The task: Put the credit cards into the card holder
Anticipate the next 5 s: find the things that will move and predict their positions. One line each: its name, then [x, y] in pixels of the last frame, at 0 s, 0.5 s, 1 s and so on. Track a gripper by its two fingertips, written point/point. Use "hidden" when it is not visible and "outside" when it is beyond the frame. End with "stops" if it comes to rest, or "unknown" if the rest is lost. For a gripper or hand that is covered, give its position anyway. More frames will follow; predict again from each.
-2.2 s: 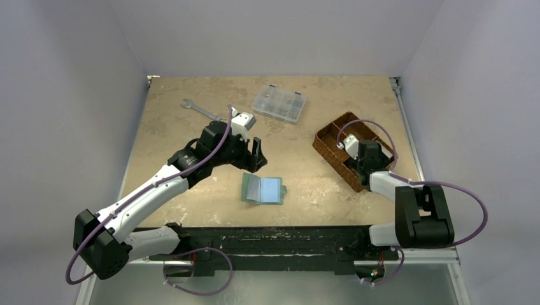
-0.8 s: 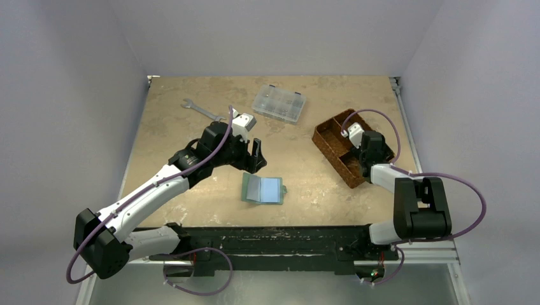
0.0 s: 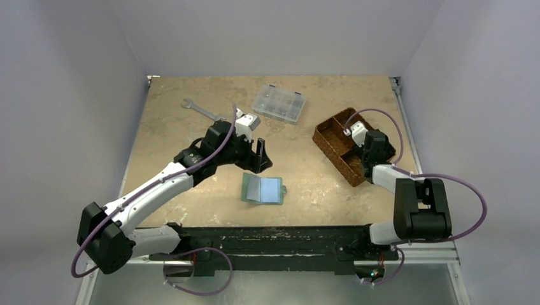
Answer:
brown wicker divided basket: [354, 147] [354, 147] [355, 147] [356, 146] [357, 145] [351, 147] [345, 149] stops
robot's left gripper: [257, 157]/[271, 163] [312, 166]/[324, 166] [322, 159]/[336, 154] [321, 159]/[336, 153] [329, 151]/[343, 145] [328, 149]/[338, 144] [322, 144]/[325, 143] [314, 146]/[317, 145] stops
robot's right gripper: [374, 154]/[389, 146] [374, 142]/[396, 138] [365, 133]/[390, 129] [366, 133]/[392, 130] [367, 133]/[394, 130] [368, 134]/[395, 131] [363, 142]/[383, 137] [357, 157]/[371, 152] [359, 161]/[367, 158] stops

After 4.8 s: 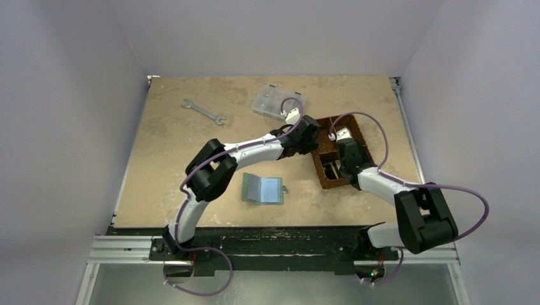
robot's left gripper: [315, 146]/[317, 145] [315, 146]/[317, 145] [315, 146]/[317, 145] [315, 146]/[317, 145] [314, 147]/[325, 143] [301, 137]/[321, 135] [258, 122]/[280, 127] [238, 112]/[263, 116] [246, 117]/[268, 123] [247, 123]/[268, 128] [247, 124]/[266, 129]
robot's right gripper: [360, 163]/[368, 160] [367, 159]/[367, 158] [366, 148]/[366, 148] [353, 151]/[358, 150] [344, 153]/[356, 151] [342, 151]/[356, 156] [336, 154]/[356, 155] [338, 159]/[354, 152] [324, 153]/[339, 154] [322, 166]/[334, 169] [323, 166]/[334, 169]

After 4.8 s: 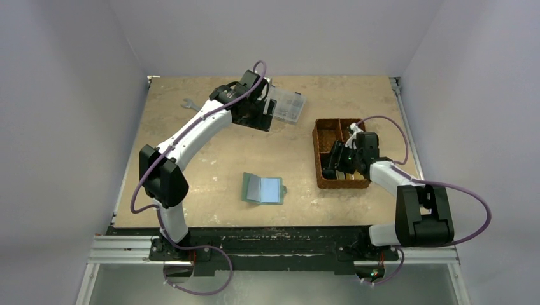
brown wicker divided basket: [341, 153] [341, 153] [341, 153] [341, 153] [341, 153] [341, 153] [339, 153] [335, 151] [331, 151] stops
black credit card: [327, 173] [327, 173] [327, 173] [327, 173] [327, 173] [327, 173] [324, 170] [319, 168] [314, 166] [312, 166] [317, 164]
robot's right gripper: [323, 164]/[334, 167] [321, 173]/[328, 175] [328, 166]/[339, 169] [328, 169]/[336, 172] [329, 166]/[340, 170] [328, 167]/[338, 171] [320, 165]/[329, 168] [318, 168]/[328, 170] [310, 165]/[316, 166] [311, 164]/[312, 164] [320, 158]/[320, 158]

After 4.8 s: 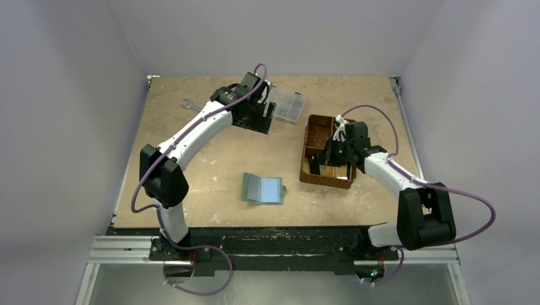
black credit card: [315, 165] [321, 161] [327, 158] [308, 161] [280, 174] [271, 176] [263, 164] [256, 160] [256, 157] [254, 167] [253, 189]
robot's left gripper: [247, 127]/[266, 132] [256, 137]/[273, 140] [270, 147]/[284, 145] [250, 152]/[267, 154] [234, 176]/[252, 178] [239, 164]/[255, 165] [245, 150]/[259, 154] [255, 151]/[261, 155] [256, 155]/[257, 156] [255, 171]/[255, 171] [255, 188]/[255, 188]
robot's right gripper: [317, 162]/[317, 162] [326, 150]/[326, 150] [337, 150]/[337, 150] [316, 148]/[316, 148] [279, 176]/[279, 176] [269, 176]/[269, 176] [266, 158]/[266, 158] [262, 154]/[262, 154] [264, 153]/[264, 153] [268, 169]/[274, 166] [270, 192]/[270, 192]

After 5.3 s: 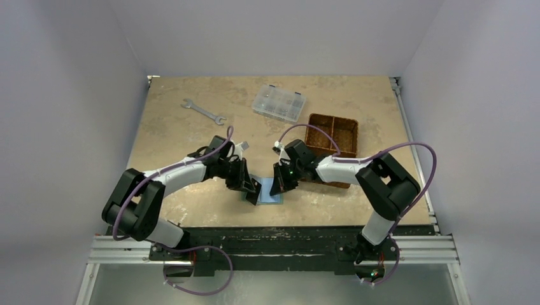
robot's left gripper: [255, 191]/[255, 191] [255, 191]/[255, 191] [257, 191]/[257, 191] [260, 190]/[260, 190] [259, 188]/[259, 188] [260, 187]/[260, 187] [260, 188]/[260, 188] [259, 186]/[259, 186] [261, 185]/[261, 185] [262, 187]/[262, 187] [255, 187]/[267, 185]

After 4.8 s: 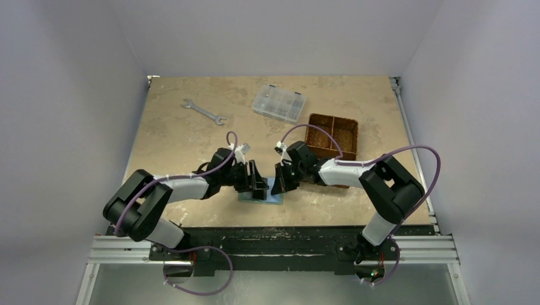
black credit card: [260, 189] [263, 189] [266, 189] [269, 190] [270, 190] [270, 190] [271, 190] [271, 190] [270, 189] [267, 189] [260, 188]
robot's left gripper: [259, 188]/[267, 187] [257, 189]/[261, 188] [259, 190]/[270, 190] [263, 191]/[268, 191] [260, 188]/[271, 188] [267, 188]/[267, 188] [264, 194]/[264, 194] [264, 194]/[265, 194] [265, 194]/[265, 194] [263, 193]/[265, 193] [242, 187]/[252, 187]
robot's right gripper: [273, 192]/[273, 192] [275, 193]/[275, 193] [275, 193]/[275, 193] [280, 192]/[280, 192] [282, 193]/[282, 193] [278, 193]/[282, 192] [275, 191]/[281, 191] [273, 191]/[279, 190] [273, 192]/[279, 191] [268, 191]/[273, 191] [253, 191]/[258, 190]

